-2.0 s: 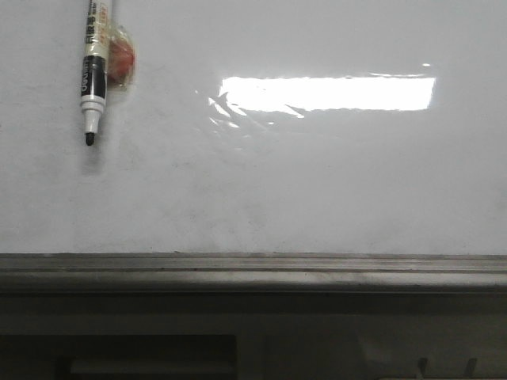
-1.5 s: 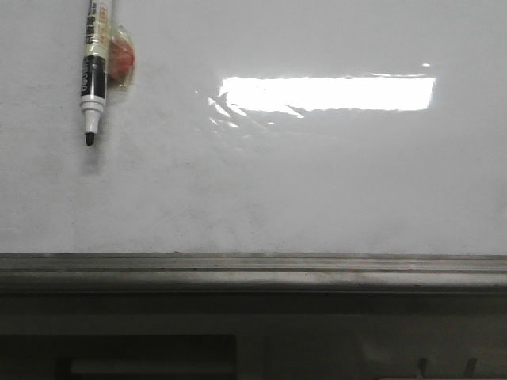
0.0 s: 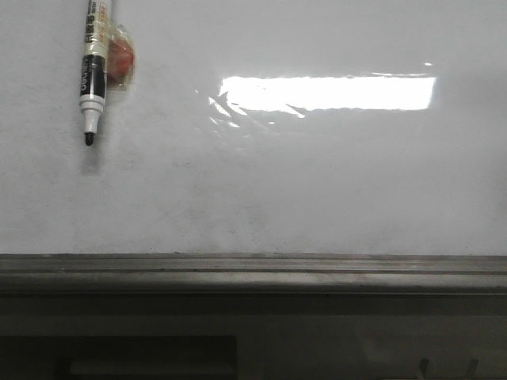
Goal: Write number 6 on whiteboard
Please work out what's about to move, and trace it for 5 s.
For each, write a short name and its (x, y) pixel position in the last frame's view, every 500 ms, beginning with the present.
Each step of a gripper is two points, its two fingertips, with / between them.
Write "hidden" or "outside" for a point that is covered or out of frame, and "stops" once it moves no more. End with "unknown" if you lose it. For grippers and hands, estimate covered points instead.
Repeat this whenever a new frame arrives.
black whiteboard marker with taped red magnet: (102, 60) (102, 60) (102, 60) (100, 60) (98, 60) (83, 46) (54, 46) (155, 79) (192, 56) (228, 33) (323, 17)
left gripper: outside outside (4, 12)/(27, 27) (41, 38)/(52, 46) (79, 64)/(77, 64) (97, 72)/(84, 67) (54, 76)/(41, 71) (141, 131)/(123, 119) outside outside outside

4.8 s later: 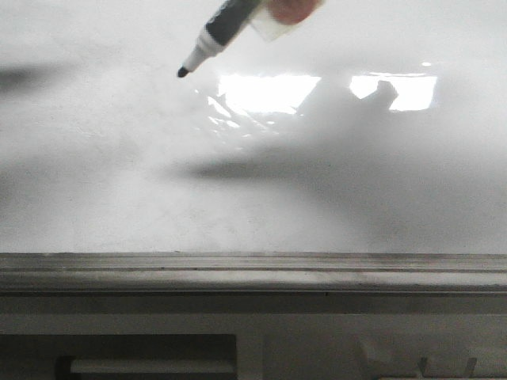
black whiteboard marker with taped red magnet: (250, 20) (342, 9) (356, 55) (347, 81) (322, 40) (294, 34) (278, 30) (272, 31) (221, 27) (80, 36) (113, 49)
left gripper: outside outside outside outside outside outside (238, 24)/(197, 22) (281, 55)/(239, 46) (228, 46)/(201, 41) (97, 44)/(81, 48) (125, 83)/(111, 76)
right gripper: outside outside outside (378, 46)/(387, 51) (369, 5)/(385, 13) outside outside outside outside outside outside

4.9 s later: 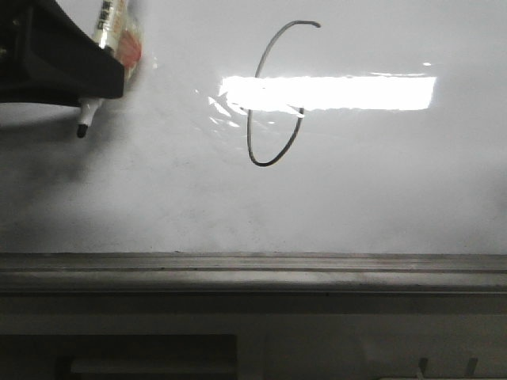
black whiteboard marker with taped red magnet: (111, 47) (122, 54) (126, 58) stops
left gripper: (122, 82)/(109, 75) (137, 91)/(119, 79) outside outside outside outside outside outside outside outside outside

